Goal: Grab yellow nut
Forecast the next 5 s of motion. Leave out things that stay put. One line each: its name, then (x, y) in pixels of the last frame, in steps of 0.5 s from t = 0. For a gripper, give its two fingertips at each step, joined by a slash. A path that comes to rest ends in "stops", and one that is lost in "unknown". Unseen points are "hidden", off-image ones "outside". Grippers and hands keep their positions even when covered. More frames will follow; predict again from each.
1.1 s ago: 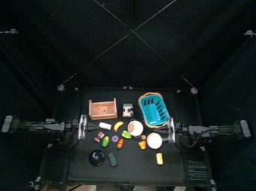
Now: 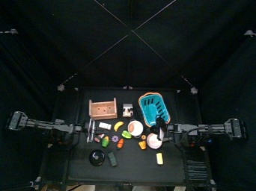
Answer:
robot's right gripper: (148, 130)/(148, 130) (146, 133)/(146, 133) (144, 137)/(144, 137) (143, 139)/(144, 134) (142, 141)/(142, 136) (143, 142)/(143, 137) (144, 141)/(144, 135) (143, 141)/(144, 133) (143, 141)/(143, 133) stops

